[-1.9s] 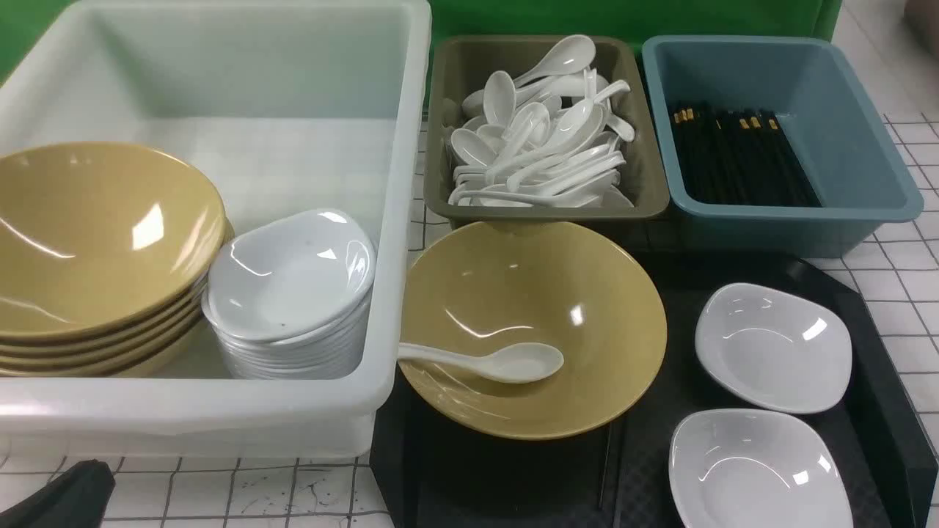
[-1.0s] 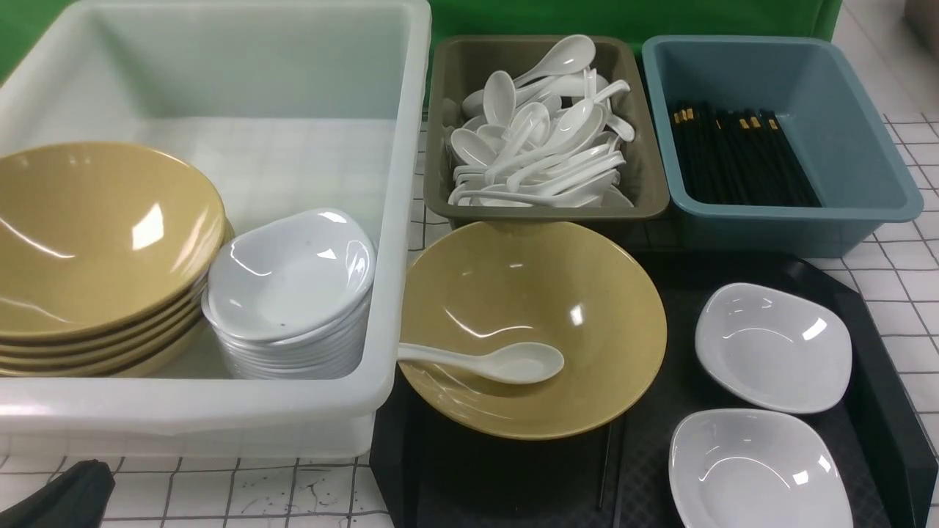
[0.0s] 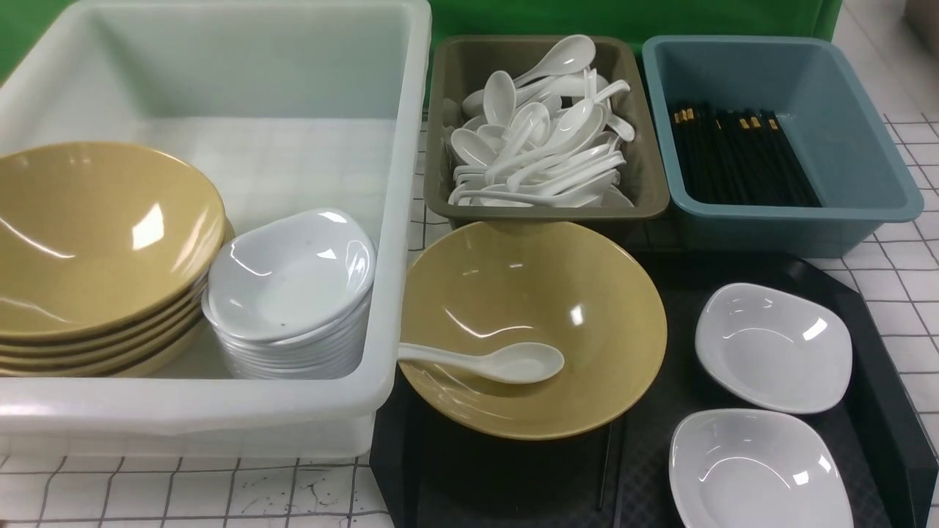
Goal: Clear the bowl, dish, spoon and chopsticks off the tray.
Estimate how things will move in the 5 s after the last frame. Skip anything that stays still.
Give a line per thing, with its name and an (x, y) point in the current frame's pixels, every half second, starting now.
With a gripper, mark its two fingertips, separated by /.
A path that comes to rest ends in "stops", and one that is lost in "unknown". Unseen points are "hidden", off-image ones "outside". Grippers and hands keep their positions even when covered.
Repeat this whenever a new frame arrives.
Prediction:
white soup spoon: (490, 361) (490, 361) (490, 361) (490, 361) (490, 364) (514, 343) (534, 232) (552, 135) hidden (555, 133) (555, 133)
large tan bowl: (531, 330) (531, 330) (531, 330) (531, 330) (531, 330) (531, 330) (531, 330) (532, 330) (541, 335) (576, 350) (577, 327)
black gold-tipped chopstick: (624, 409) (624, 409) (624, 409) (624, 409) (624, 409) (624, 409) (624, 409) (624, 409) (627, 410) (644, 412) (647, 412)
black gold-tipped chopstick: (613, 397) (613, 397) (613, 397) (613, 397) (613, 397) (613, 397) (613, 397) (613, 397) (617, 399) (638, 404) (643, 405)
robot's left gripper: outside outside (293, 112)/(294, 112) (476, 243)/(478, 245) (499, 340)/(523, 387) (512, 339)/(527, 359) (610, 35)/(631, 47) (532, 128)/(565, 145) (652, 394)/(652, 394) (518, 225)/(550, 247) (488, 299)/(512, 317)
robot's right gripper: outside outside outside (922, 408)/(926, 406) (898, 416)/(902, 413) (899, 409)/(903, 406) (890, 399)/(894, 396) (864, 410)/(868, 408) (862, 411)/(866, 408) (860, 422)/(865, 419) (860, 419)/(865, 415)

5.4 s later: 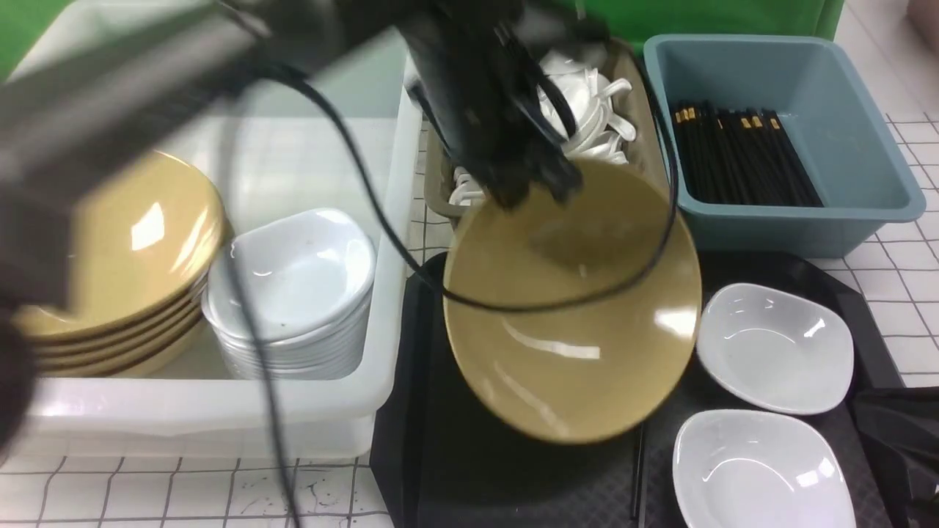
large tan bowl: (572, 301) (326, 260) (79, 219) (81, 222) stops
small white dish: (763, 481) (763, 481) (763, 481) (753, 475) (744, 469) (663, 295) (442, 280) (284, 268) stops
small white dish: (773, 348) (773, 348) (773, 348) (773, 348) (773, 348) (773, 348) (773, 348) (773, 348) (773, 348) (767, 344) (639, 321)
robot's left gripper: (511, 200)/(513, 201) (43, 13)/(46, 13) outside outside outside outside (82, 281)/(83, 281) (77, 294)/(78, 295) (72, 282)/(73, 282) stops
robot's right gripper: (860, 413)/(866, 409) (860, 414)/(865, 410) (839, 435)/(884, 420) (815, 493)/(886, 491) (786, 469)/(809, 470) (712, 256)/(720, 254) (356, 218)/(364, 216) (369, 216)/(421, 202) (794, 354)/(853, 375) (787, 379)/(830, 407) (791, 318)/(797, 320)

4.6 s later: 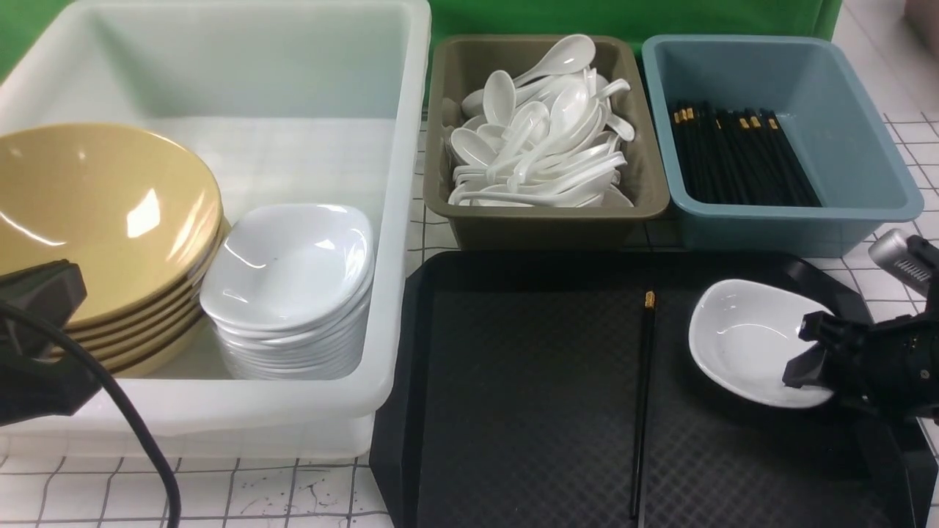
small white dish: (766, 343) (607, 316) (448, 288) (289, 261) stops
black gold-tipped chopstick: (647, 412) (647, 412) (647, 412) (647, 412) (646, 412) (646, 412) (667, 417) (710, 377) (780, 160) (778, 131) (764, 157)
black gold-tipped chopstick: (643, 405) (643, 405) (643, 405) (643, 405) (640, 405) (638, 405) (586, 391) (565, 386) stops
robot's right gripper: (784, 375)/(817, 396) (736, 241)/(742, 242) (386, 213)/(394, 214) (436, 237)/(481, 226) (666, 409)/(713, 398) (643, 404)/(685, 396) (662, 414)/(687, 404) (692, 419)/(697, 415) (795, 44)/(801, 43) (737, 149)/(768, 146) (563, 372)/(608, 359)

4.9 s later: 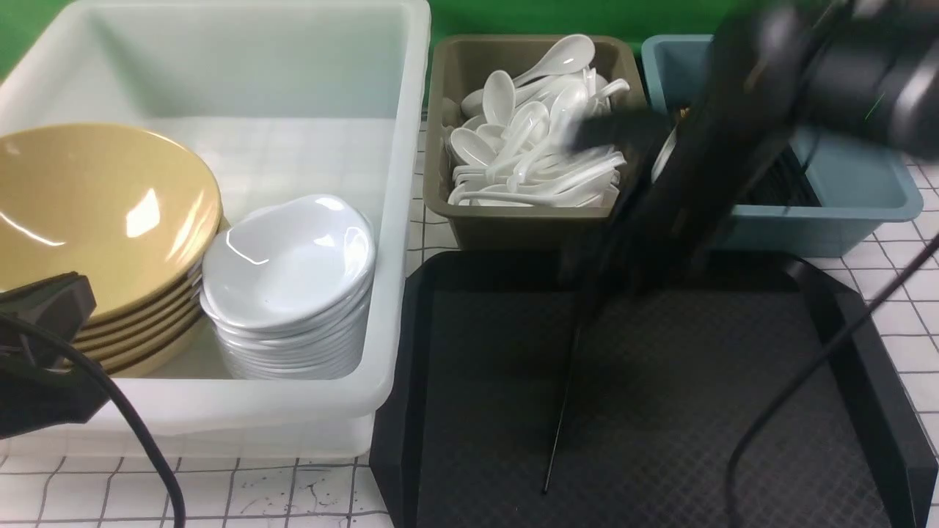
black gold-tipped chopstick: (565, 386) (569, 386) (618, 349) (748, 65) (748, 97) (747, 130) (747, 163) stops
robot's left gripper: (79, 290)/(80, 290) (80, 291)/(81, 291) (81, 293)/(82, 293) (80, 291)/(81, 291) (80, 291)/(81, 291) (81, 291)/(82, 291) (81, 292)/(82, 292) (82, 293)/(83, 293) (86, 298)/(87, 298) (88, 300)/(89, 300) (30, 368)/(31, 368)
robot's right gripper: (588, 306)/(634, 294) (558, 382)/(588, 371) (600, 345)/(606, 341) (743, 19)/(750, 18) (791, 33)/(816, 28) (799, 211)/(804, 209) (853, 334)/(858, 331) outside outside stops

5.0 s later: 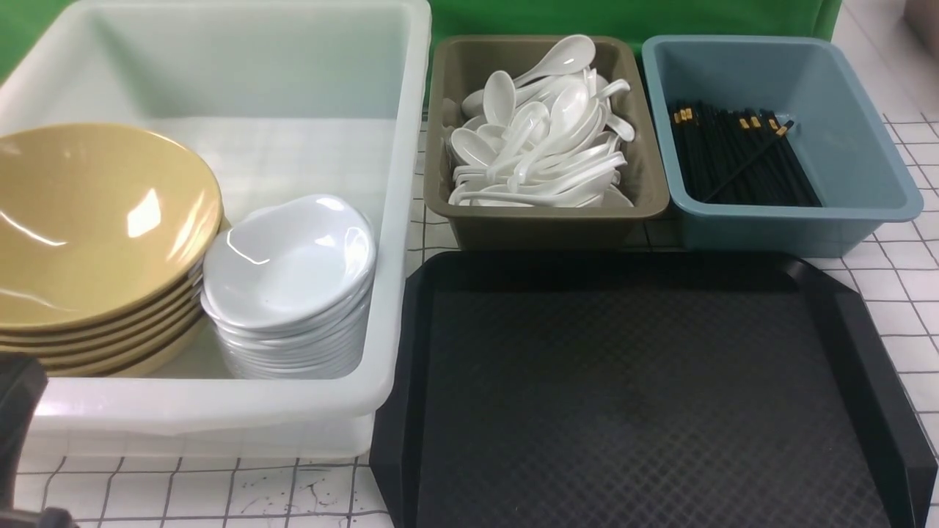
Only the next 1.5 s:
robot's left gripper: (30, 368)/(31, 368) (65, 471)/(65, 471) (73, 477)/(73, 477) (73, 477)/(73, 477)

